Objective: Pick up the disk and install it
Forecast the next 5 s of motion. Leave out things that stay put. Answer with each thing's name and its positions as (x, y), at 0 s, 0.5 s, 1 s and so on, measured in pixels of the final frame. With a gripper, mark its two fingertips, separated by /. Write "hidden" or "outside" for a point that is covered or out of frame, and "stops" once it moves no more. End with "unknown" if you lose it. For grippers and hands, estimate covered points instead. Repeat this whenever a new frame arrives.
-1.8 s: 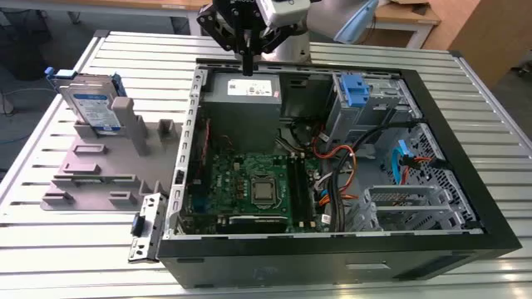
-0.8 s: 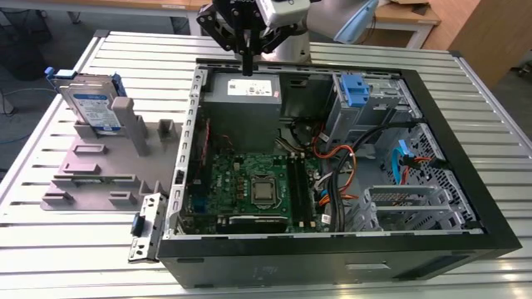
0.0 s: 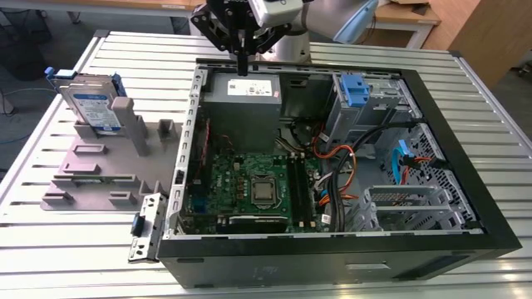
black robot gripper: (240, 75)/(245, 75) (236, 75)/(241, 75) (232, 75)/(237, 75) (229, 75)/(234, 75) (226, 75)/(231, 75) (222, 76)/(227, 76) (219, 76)/(224, 76) stops

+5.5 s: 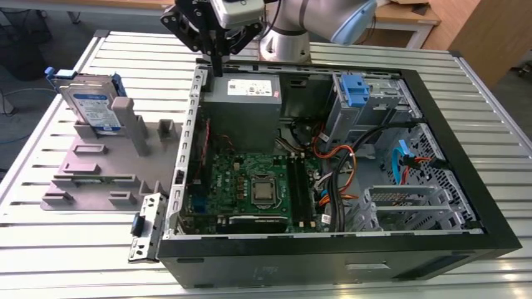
black robot gripper: (215, 76)/(220, 76) (205, 76)/(210, 76) (192, 77)/(197, 77) (185, 77)/(190, 77) (182, 77)/(187, 77) (181, 77)/(186, 77) (179, 77)/(184, 77) (176, 77)/(181, 77) (169, 77)/(174, 77) stops

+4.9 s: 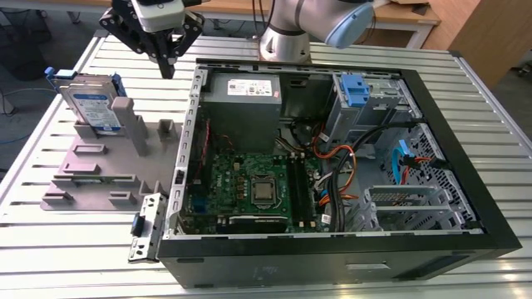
black robot gripper: (165, 78)/(170, 78) (165, 78)/(170, 78) (164, 78)/(169, 78) (159, 78)/(164, 78) (156, 78)/(161, 78) (155, 78)/(160, 78) (153, 78)/(158, 78) (151, 78)/(156, 78) (147, 78)/(152, 78) (141, 78)/(146, 78) (135, 77)/(140, 77)

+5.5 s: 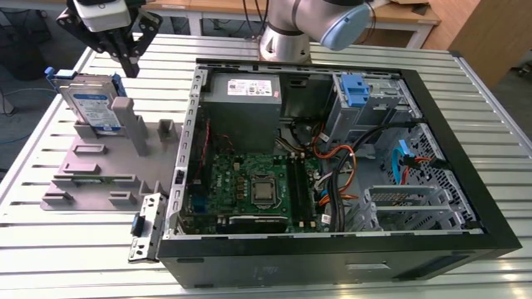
black robot gripper: (130, 76)/(135, 76) (130, 76)/(135, 76) (127, 76)/(132, 76) (125, 76)/(130, 76) (125, 76)/(130, 76) (123, 76)/(128, 76) (121, 77)/(126, 77) (119, 78)/(124, 78) (117, 78)/(122, 78) stops

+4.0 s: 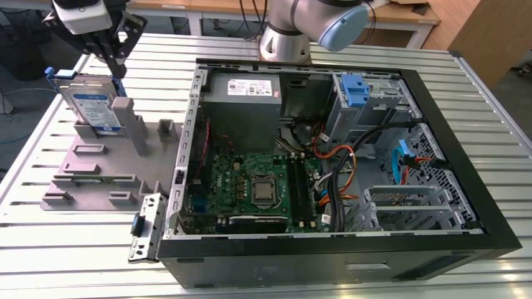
black robot gripper: (117, 78)/(122, 78) (114, 79)/(119, 79) (114, 80)/(119, 79) (113, 81)/(118, 80) (109, 82)/(114, 82) (104, 83)/(109, 83) (99, 85)/(104, 84) (95, 83)/(100, 82) (91, 82)/(96, 81) (87, 80)/(92, 79) (85, 79)/(90, 78)

